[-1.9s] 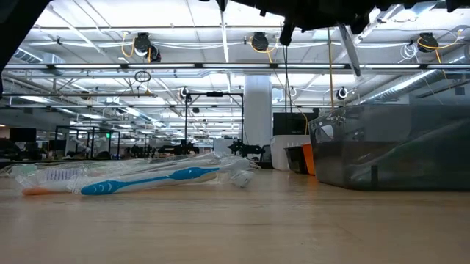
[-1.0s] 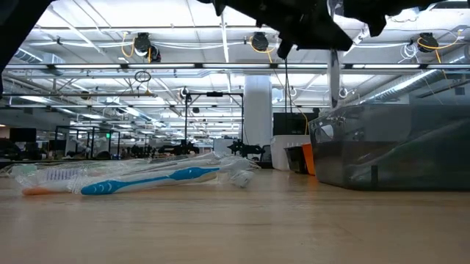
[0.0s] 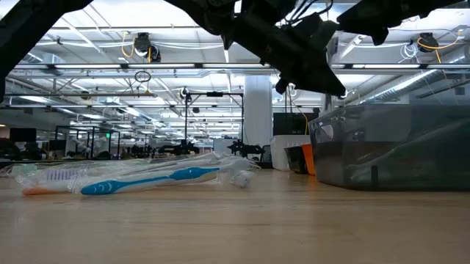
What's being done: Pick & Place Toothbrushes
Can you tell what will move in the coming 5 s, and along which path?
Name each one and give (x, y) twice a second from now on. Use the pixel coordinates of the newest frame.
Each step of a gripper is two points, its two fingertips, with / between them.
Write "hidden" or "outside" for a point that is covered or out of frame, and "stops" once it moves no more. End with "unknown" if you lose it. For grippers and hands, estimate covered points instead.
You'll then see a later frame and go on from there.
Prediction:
wrapped gray toothbrush: (330, 84) (328, 89) (329, 91) (335, 100) (348, 104) hidden hidden hidden hidden hidden hidden
robot's left gripper: (343, 92)/(343, 92) (338, 95)/(342, 93) (338, 90)/(350, 83) (347, 72)/(363, 60) (355, 66)/(371, 53) (355, 68)/(370, 56) (335, 94)/(349, 88) (329, 98)/(343, 92) stops
robot's right gripper: (338, 22)/(337, 29) (338, 25)/(338, 31) (339, 25)/(338, 32) (339, 25)/(338, 32) (338, 27)/(338, 33) (339, 29)/(339, 36) (354, 74)/(357, 78) (371, 127)/(378, 128) (392, 148)/(400, 147) (398, 153)/(406, 151) (411, 167)/(418, 164)

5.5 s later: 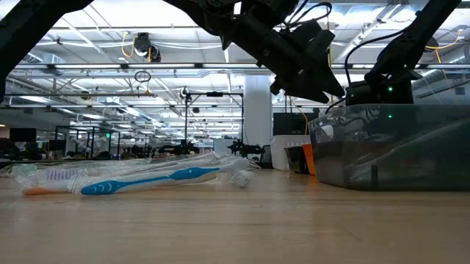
wrapped black-and-white toothbrush: hidden hidden (361, 104) (352, 78) (349, 67) (345, 58) (342, 56) (339, 61) (332, 79) (329, 86) (328, 98)
robot's left gripper: (329, 99)/(342, 93) (329, 98)/(343, 92) (330, 93)/(345, 85) (331, 82)/(344, 69) (336, 60)/(345, 44) (341, 50)/(343, 45) (344, 44)/(344, 44) (340, 57)/(340, 57) (334, 84)/(334, 84) (331, 89)/(331, 89) (332, 105)/(332, 105)
robot's right gripper: (416, 169)/(418, 169) (399, 142)/(400, 141) (358, 102)/(359, 102) (349, 75)/(349, 76) (347, 63)/(347, 64) (346, 61)/(346, 62) (346, 61)/(347, 64) (353, 63)/(354, 68) (353, 65)/(354, 69) (351, 68)/(351, 72) (350, 71)/(351, 74)

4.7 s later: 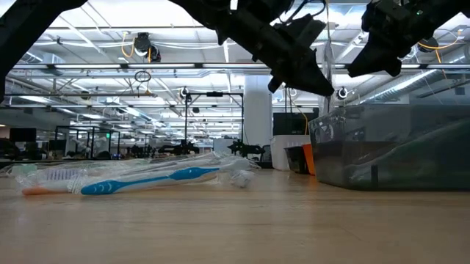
wrapped black-and-white toothbrush: (328, 88) (328, 105) (329, 113) (336, 117) hidden hidden hidden hidden hidden hidden hidden
robot's left gripper: (332, 93)/(332, 93) (332, 109)/(333, 109) (327, 112)/(334, 109) (334, 106)/(345, 101) stops
robot's right gripper: (350, 71)/(351, 74) (350, 71)/(351, 74) (350, 71)/(351, 74) (350, 71)/(351, 74) (371, 96)/(374, 99) (380, 119)/(385, 120) (380, 136)/(385, 137) (375, 156)/(382, 157) (367, 161)/(379, 163) (374, 168)/(380, 169) (377, 162)/(378, 162)

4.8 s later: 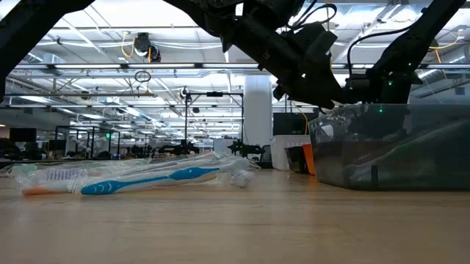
wrapped white toothbrush: hidden hidden hidden (361, 77) (357, 55) (356, 40) (355, 43) (355, 47) (335, 77) (324, 70) (328, 79)
robot's left gripper: (334, 105)/(345, 100) (335, 103)/(347, 97) (339, 97)/(352, 90) (349, 76)/(362, 64) (355, 53)/(365, 36) (356, 44)/(365, 26) (359, 37)/(362, 31) (362, 42)/(362, 41) (345, 87)/(345, 87) (331, 78)/(332, 78) (337, 79)/(337, 79)
robot's right gripper: (377, 167)/(378, 167) (371, 143)/(372, 143) (363, 101)/(363, 101) (350, 69)/(351, 70) (343, 39)/(343, 40) (343, 25)/(342, 26) (338, 25)/(338, 27) (338, 24)/(337, 28) (336, 26)/(335, 32) (335, 33)/(333, 39) (330, 43)/(331, 47)

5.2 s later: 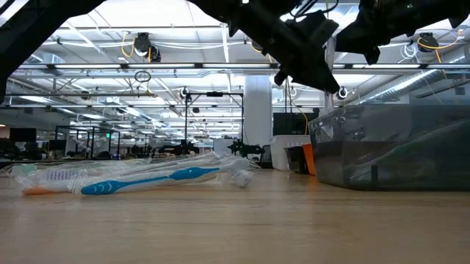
wrapped white toothbrush: (329, 82) (331, 89) (333, 95) (337, 109) hidden hidden hidden hidden hidden hidden hidden
robot's left gripper: (337, 88)/(337, 88) (343, 102)/(343, 102) (343, 109)/(344, 109) (337, 113)/(345, 112) (335, 114)/(346, 111) (337, 109)/(347, 106) stops
robot's right gripper: (330, 43)/(331, 48) (330, 47)/(331, 51) (330, 47)/(331, 52) (330, 48)/(331, 52) (333, 54)/(334, 58) (361, 81)/(362, 84) (430, 117)/(433, 118) (446, 137)/(449, 137) (453, 148)/(456, 146) outside outside

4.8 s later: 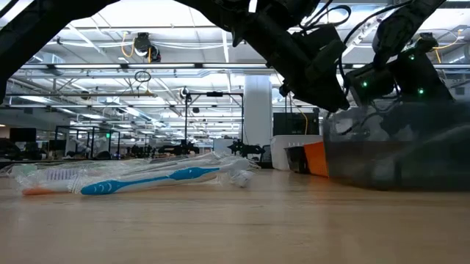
wrapped green toothbrush: hidden hidden hidden hidden hidden hidden hidden hidden (371, 80) (369, 68) (367, 56)
robot's left gripper: (338, 109)/(347, 106) (337, 109)/(347, 107) (333, 113)/(343, 111) (332, 115)/(341, 114) (329, 118)/(337, 117) (328, 119)/(337, 118) (329, 118)/(337, 117) (336, 109)/(346, 106) (351, 86)/(362, 77) (361, 61)/(372, 49) (372, 50)/(372, 48)
robot's right gripper: outside (469, 150)/(469, 148) (463, 150)/(466, 148) (465, 158)/(469, 156) outside outside (420, 137)/(420, 136) (366, 96)/(366, 96) (346, 53)/(346, 53) (342, 30)/(342, 30) (344, 24)/(344, 25)

